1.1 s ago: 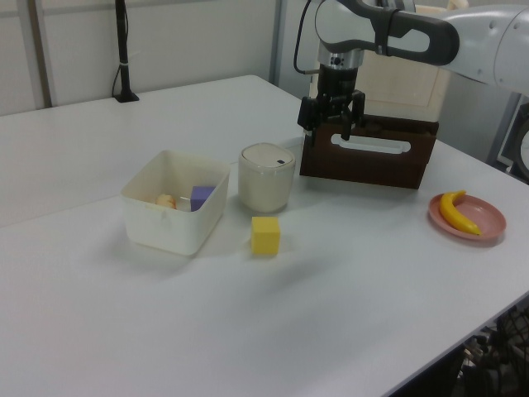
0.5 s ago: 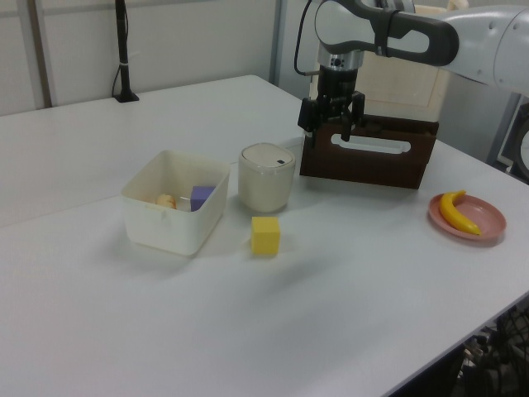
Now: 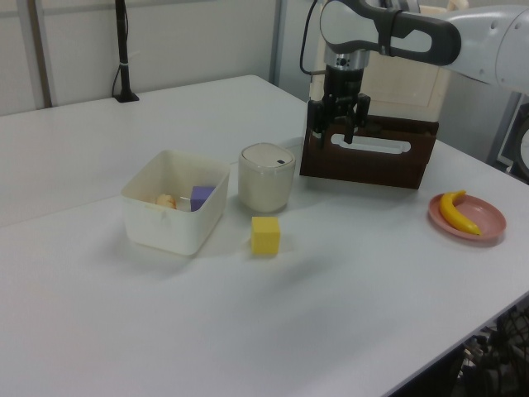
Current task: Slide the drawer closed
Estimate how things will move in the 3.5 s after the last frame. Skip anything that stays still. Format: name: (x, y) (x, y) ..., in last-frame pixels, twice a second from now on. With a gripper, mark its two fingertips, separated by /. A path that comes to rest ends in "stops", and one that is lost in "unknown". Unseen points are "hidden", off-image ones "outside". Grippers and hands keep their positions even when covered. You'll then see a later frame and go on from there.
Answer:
gripper: (348, 142)/(321, 147) (358, 143)/(347, 144) (364, 151)/(359, 152) (368, 147)/(363, 146) (370, 149)/(361, 149) (362, 151)/(333, 156) (342, 149)/(312, 158) (346, 146)/(316, 154)

